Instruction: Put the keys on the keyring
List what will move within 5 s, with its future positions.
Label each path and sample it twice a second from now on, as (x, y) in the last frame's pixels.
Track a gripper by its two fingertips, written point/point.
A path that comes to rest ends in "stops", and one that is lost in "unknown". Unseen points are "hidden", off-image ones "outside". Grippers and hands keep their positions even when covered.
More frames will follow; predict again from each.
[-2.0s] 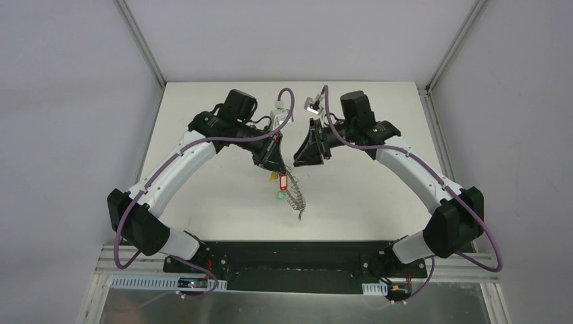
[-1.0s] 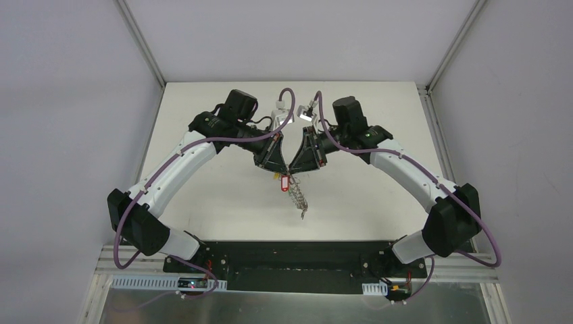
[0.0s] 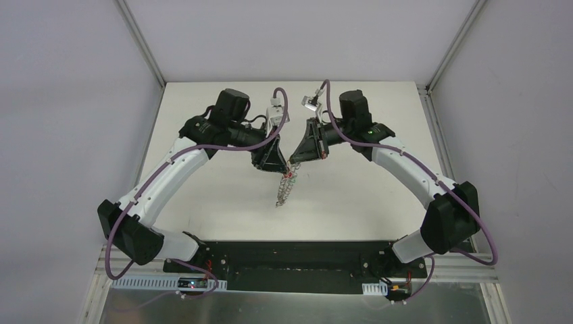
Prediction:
large metal keyring with tagged keys: (287, 183) (290, 183) (292, 184) (297, 184) (291, 183) (298, 186) (302, 180) (295, 185) stops
robot's left gripper: (288, 164)/(289, 169) (289, 164)/(290, 169) (283, 154)/(285, 162) (291, 160)/(291, 169) (293, 168)/(293, 172) (294, 171)/(294, 171) (295, 171)/(295, 172) (293, 164)/(294, 169) stops

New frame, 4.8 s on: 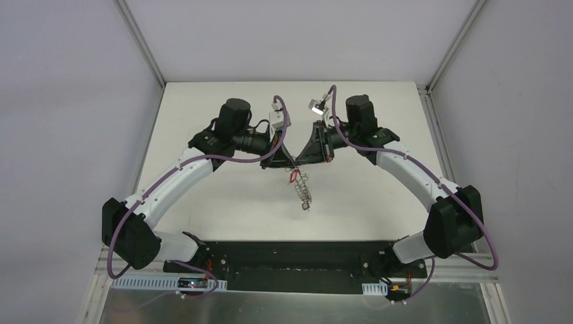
large metal keyring with tagged keys: (300, 184) (297, 185) (293, 186) (288, 186) (290, 186) (292, 186) (291, 187) (290, 188) (291, 189) (289, 187) (288, 184)
robot's left gripper: (296, 164)/(296, 164) (295, 164)/(295, 164) (294, 165)/(294, 165) (292, 166)/(292, 166) (292, 165)/(292, 165) (290, 166)/(290, 166) (290, 166)/(290, 166) (290, 167)/(290, 167) (290, 168)/(290, 168) (290, 166)/(291, 169) (286, 162)/(287, 173)

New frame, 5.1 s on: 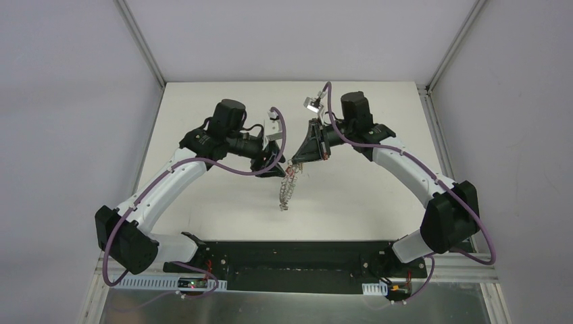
large metal keyring with tagged keys: (288, 183) (292, 183) (294, 184) (297, 184) (297, 186) (298, 189) (301, 190) (297, 189) (294, 188) (290, 182) (292, 188)
robot's left gripper: (286, 161)/(287, 173) (288, 161)/(289, 172) (292, 168)/(292, 171) (295, 170)/(295, 170) (295, 172)/(295, 172) (293, 170)/(293, 175) (293, 170)/(293, 174) (295, 170)/(295, 170) (294, 167)/(294, 167) (290, 166)/(290, 166) (290, 172)/(290, 172)

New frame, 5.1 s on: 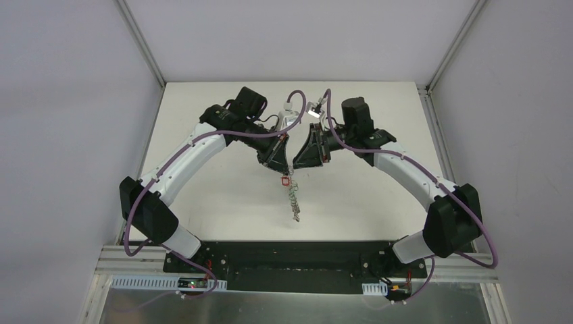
large metal keyring with tagged keys: (293, 190) (292, 192) (293, 192) (293, 192) (294, 190) (293, 181) (296, 179) (300, 177) (304, 170) (300, 175) (297, 178)
robot's left gripper: (291, 172)/(291, 172) (291, 171)/(291, 171) (292, 171)/(292, 171) (292, 171)/(292, 171) (290, 168)/(291, 171) (287, 164)/(289, 171) (290, 167)/(290, 167) (295, 166)/(295, 166) (297, 163)/(297, 164) (292, 160)/(294, 163) (293, 155)/(294, 158)
robot's right gripper: (293, 166)/(293, 163) (291, 169)/(291, 167) (291, 171)/(291, 169) (290, 170)/(290, 170) (291, 167)/(291, 167) (291, 159)/(291, 159) (292, 157)/(292, 157) stops

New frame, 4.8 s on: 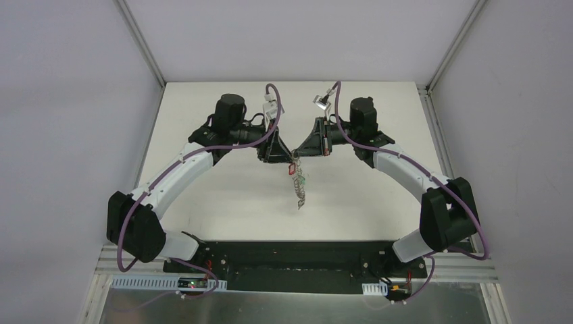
robot's left gripper: (293, 155)/(294, 159) (294, 155)/(294, 156) (293, 155)/(293, 155) (292, 157)/(292, 157) (293, 161)/(293, 161) (293, 161)/(293, 161) (290, 158)/(293, 162) (283, 158)/(285, 168) (290, 164)/(290, 170) (293, 169)/(293, 169) (295, 168)/(295, 168)
robot's right gripper: (294, 154)/(294, 154) (294, 154)/(294, 154) (295, 156)/(295, 156) (295, 161)/(295, 160) (293, 166)/(293, 164) (292, 166)/(292, 166) (292, 163)/(292, 163) (293, 160)/(293, 160) stops

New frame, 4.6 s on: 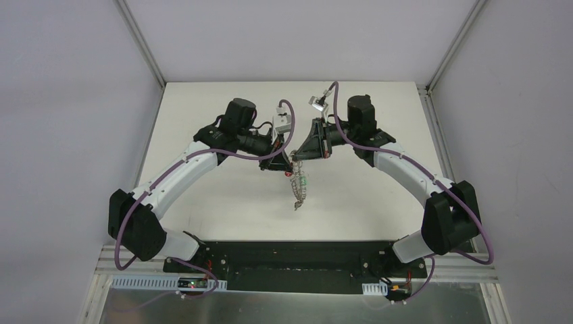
large metal keyring with tagged keys: (298, 180) (300, 176) (302, 174) (303, 173) (304, 168) (303, 166) (295, 172) (296, 174) (296, 175) (294, 173) (294, 166)
robot's left gripper: (294, 168)/(294, 168) (296, 167)/(296, 167) (297, 167)/(297, 167) (298, 167)/(298, 167) (298, 165)/(298, 165) (297, 158)/(297, 158) (295, 155)/(295, 156) (293, 161)/(293, 161) (292, 161)/(292, 161) (293, 157)/(293, 157) (294, 153)/(294, 153)
robot's right gripper: (293, 158)/(293, 158) (293, 157)/(293, 157) (294, 156)/(294, 156) (294, 155)/(294, 155) (294, 153)/(294, 153) (294, 149)/(294, 149) (297, 150)/(297, 150) (299, 154)/(299, 154) (300, 156)/(300, 156) (300, 158)/(300, 158) (307, 157)/(309, 152)

